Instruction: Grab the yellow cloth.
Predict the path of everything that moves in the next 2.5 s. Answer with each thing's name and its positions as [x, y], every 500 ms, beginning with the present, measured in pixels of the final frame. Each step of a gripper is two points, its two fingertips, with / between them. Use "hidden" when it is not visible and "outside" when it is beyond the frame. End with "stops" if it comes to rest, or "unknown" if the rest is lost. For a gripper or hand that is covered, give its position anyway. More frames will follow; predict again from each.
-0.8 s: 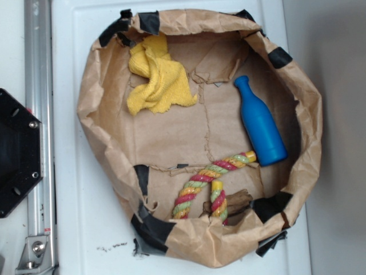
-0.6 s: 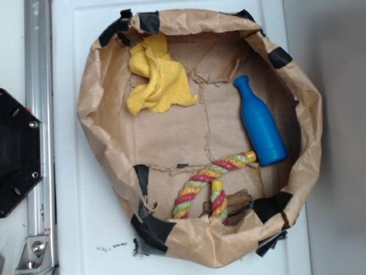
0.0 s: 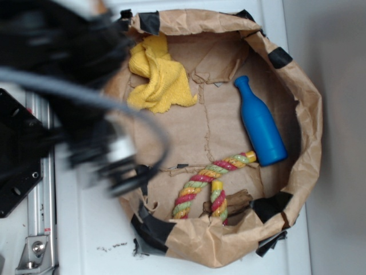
yellow cloth: [160, 78] [160, 78] [159, 79] [156, 81] [154, 99] [160, 106]
black robot gripper: [56, 108]/[98, 150] [139, 79]/[190, 119] [139, 68]/[189, 102] [142, 73]/[169, 90] [151, 95]/[164, 104] [157, 102]/[169, 111]

